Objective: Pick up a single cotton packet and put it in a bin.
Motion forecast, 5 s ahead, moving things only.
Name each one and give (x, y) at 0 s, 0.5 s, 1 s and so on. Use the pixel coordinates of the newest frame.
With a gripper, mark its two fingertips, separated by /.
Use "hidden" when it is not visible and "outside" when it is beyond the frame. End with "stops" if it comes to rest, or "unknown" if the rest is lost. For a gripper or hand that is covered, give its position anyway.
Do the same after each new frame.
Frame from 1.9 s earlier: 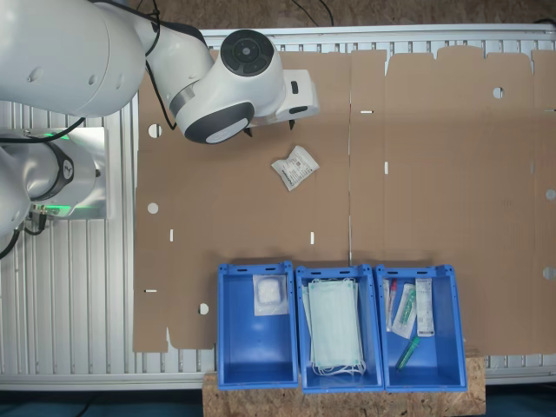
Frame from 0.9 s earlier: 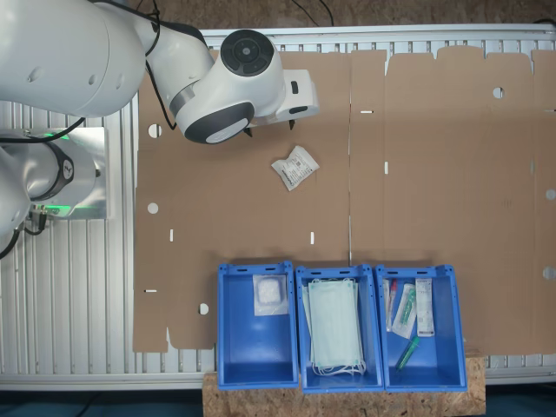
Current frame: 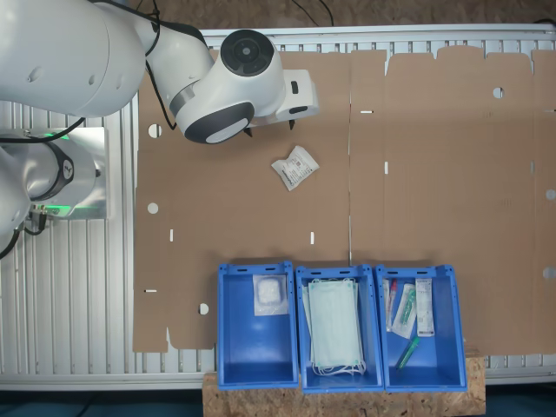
gripper: (291, 126)/(253, 133) (291, 126)/(253, 133) (291, 126)/(253, 133) (291, 126)/(253, 133) (291, 126)/(253, 133) (291, 126)/(253, 133) (291, 126)/(254, 133) (298, 122)/(261, 136) (302, 122)/(268, 141) (312, 125)/(279, 148) (313, 140)/(281, 163)

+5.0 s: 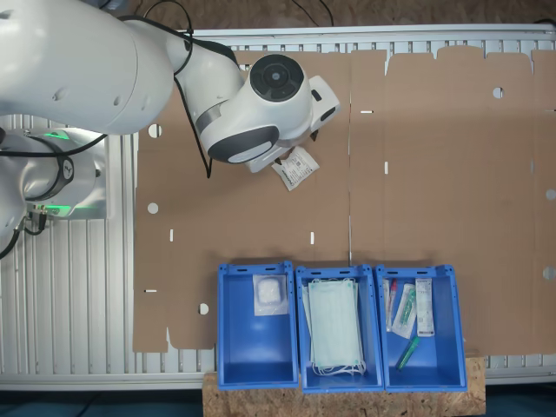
gripper: (313, 140)/(281, 163) (309, 147)/(278, 169) (304, 144)/(275, 167) (307, 142)/(278, 164) (311, 144)/(282, 166) (314, 149)/(285, 170) (318, 158)/(288, 178) stops

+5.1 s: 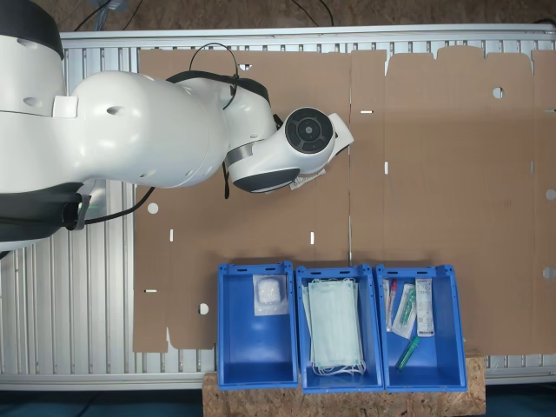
white printed cotton packet: (303, 169) (303, 169) (302, 167) (302, 167) (302, 167) (302, 167) (306, 166) (314, 175) (303, 230) hidden (275, 302)
gripper: (318, 160)/(288, 179) (318, 160)/(288, 179) (316, 161)/(290, 178) (305, 168)/(301, 171) (305, 168)/(301, 171) (305, 168)/(301, 171) (310, 168)/(305, 171) (318, 176)/(313, 179) (306, 228)/(301, 231) (285, 275)/(280, 279) (280, 297)/(275, 302)

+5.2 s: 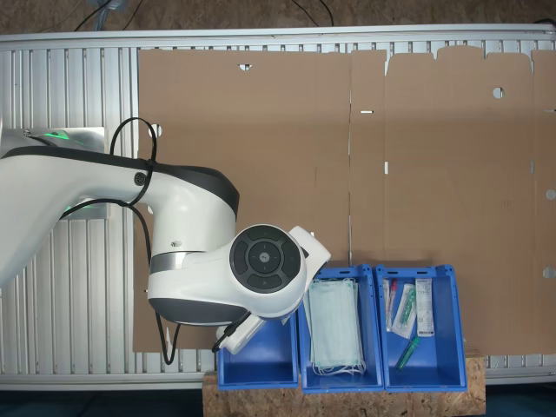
gripper: (279, 301)/(274, 306) (279, 304)/(274, 309) (279, 304)/(274, 310) (277, 306)/(273, 312) (276, 309)/(272, 314) (276, 309)/(271, 315) (282, 301)/(265, 323) (287, 294)/(260, 331) stops

